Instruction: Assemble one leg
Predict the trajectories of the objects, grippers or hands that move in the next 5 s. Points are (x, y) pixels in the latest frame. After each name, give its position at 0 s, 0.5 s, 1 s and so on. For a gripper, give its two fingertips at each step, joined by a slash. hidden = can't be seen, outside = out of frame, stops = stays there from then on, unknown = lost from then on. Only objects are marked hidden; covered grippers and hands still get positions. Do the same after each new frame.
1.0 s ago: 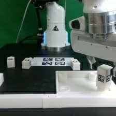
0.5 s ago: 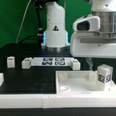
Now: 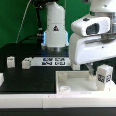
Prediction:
robot gripper: (94, 75)/(115, 71) (98, 74)/(111, 72) (95, 73)/(110, 73) (97, 71)/(108, 76) (93, 72)/(114, 76) (92, 74)/(115, 74) (94, 76)/(113, 71) (97, 75)/(110, 72) (97, 73)/(110, 75) (95, 73)/(112, 76) (92, 74)/(115, 76)

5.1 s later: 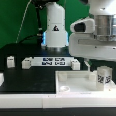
white table leg with markers: (104, 79) (104, 79) (104, 79) (104, 79) (105, 80) (105, 80) (105, 80) (105, 80) (105, 80) (103, 80) (98, 80)
white square tabletop: (85, 84) (85, 84) (85, 83) (85, 84) (85, 84) (86, 84) (86, 84) (86, 84) (86, 84) (84, 84) (78, 82)
robot gripper: (91, 74)/(115, 76) (94, 74)/(115, 75) (96, 75)/(113, 74) (98, 75)/(111, 74) (98, 73)/(110, 77) (97, 72)/(111, 78) (93, 73)/(115, 78) (92, 77)/(115, 75) (96, 78)/(115, 73) (98, 76)/(111, 75) (91, 74)/(104, 77)

